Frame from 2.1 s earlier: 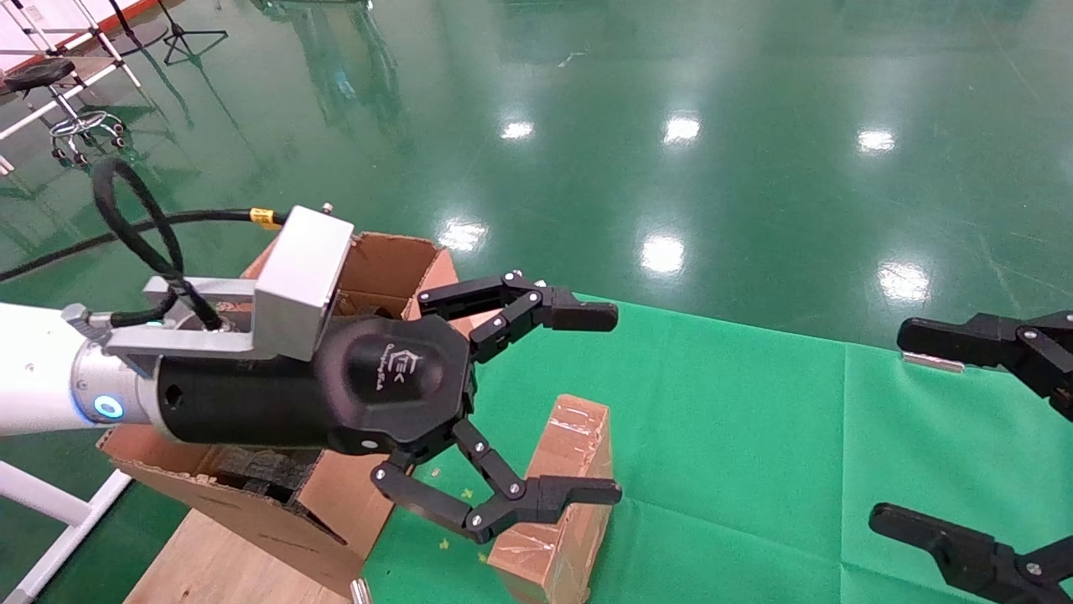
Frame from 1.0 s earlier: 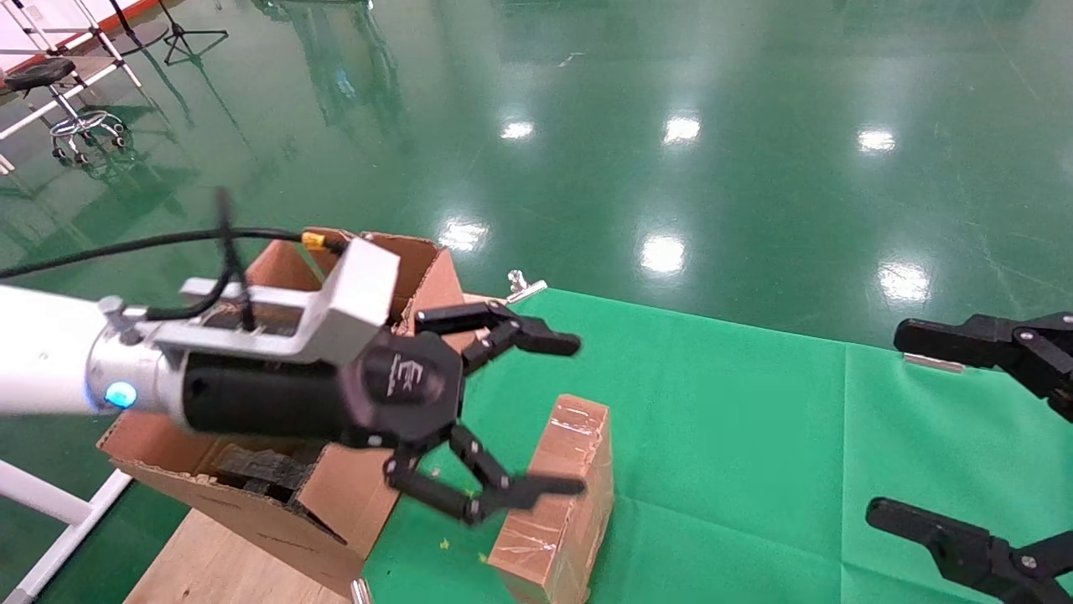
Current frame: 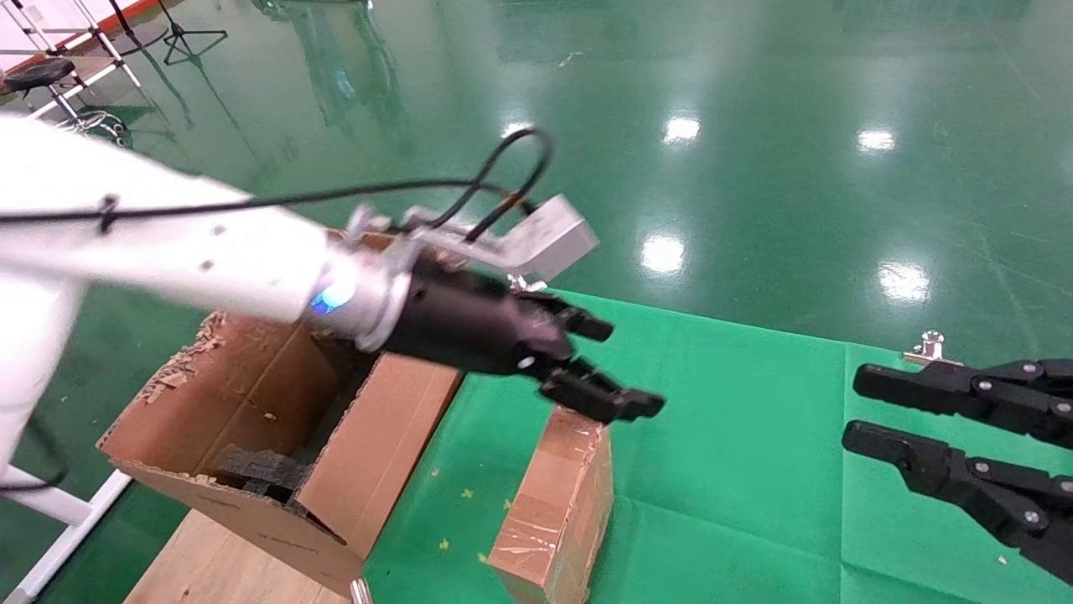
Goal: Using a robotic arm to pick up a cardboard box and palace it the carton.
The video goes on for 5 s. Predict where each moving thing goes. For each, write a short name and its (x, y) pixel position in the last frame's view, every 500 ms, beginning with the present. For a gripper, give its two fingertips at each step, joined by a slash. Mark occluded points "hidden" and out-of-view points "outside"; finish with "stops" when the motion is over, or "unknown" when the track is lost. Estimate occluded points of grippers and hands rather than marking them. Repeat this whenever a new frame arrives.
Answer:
small taped cardboard box: (557, 502) (557, 502) (557, 502) (557, 502) (557, 502) (530, 431) (502, 361) (415, 276) (310, 313) (231, 347) (242, 362)
robot's left gripper: (650, 436)/(615, 368) (633, 434)/(583, 379) (600, 484)/(553, 425) (591, 510)/(547, 447) (590, 508)/(548, 448) (588, 503)/(556, 458) (560, 421)/(545, 402) (409, 211)/(397, 201) (290, 257)/(279, 250) (252, 311)/(241, 305) (256, 329)/(245, 323)
robot's right gripper: (1042, 513)/(1049, 446) (1037, 484)/(1039, 469) (1037, 481)/(1038, 472) (1038, 481)/(1039, 472) (1038, 487)/(1040, 466) (1044, 521)/(1053, 440) (1070, 571)/outside outside stops

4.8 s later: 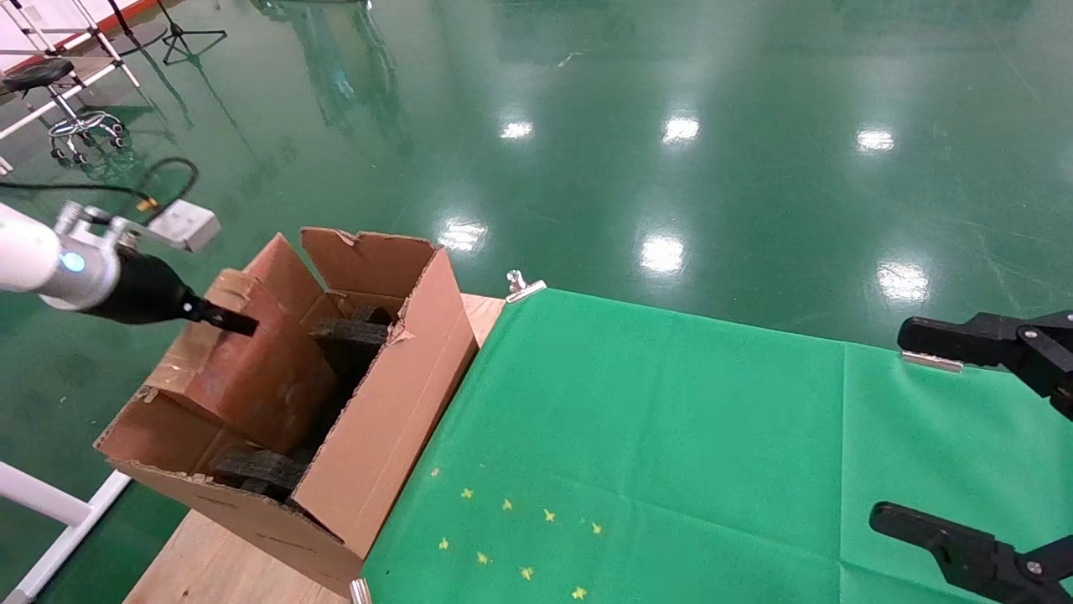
small taped cardboard box: (243, 361) (241, 364) (272, 389) (273, 393) (271, 391) (296, 404) (314, 413) (314, 413) (314, 413) hidden hidden
robot's left gripper: (254, 323)/(243, 318) (262, 335)/(252, 330) (291, 366)/(281, 363) (295, 373)/(283, 369) (300, 374)/(273, 364) (321, 325)/(280, 307) (351, 265)/(309, 238) (421, 274)/(386, 241) (504, 298)/(475, 251) (569, 349)/(550, 275) (610, 468)/(609, 337)

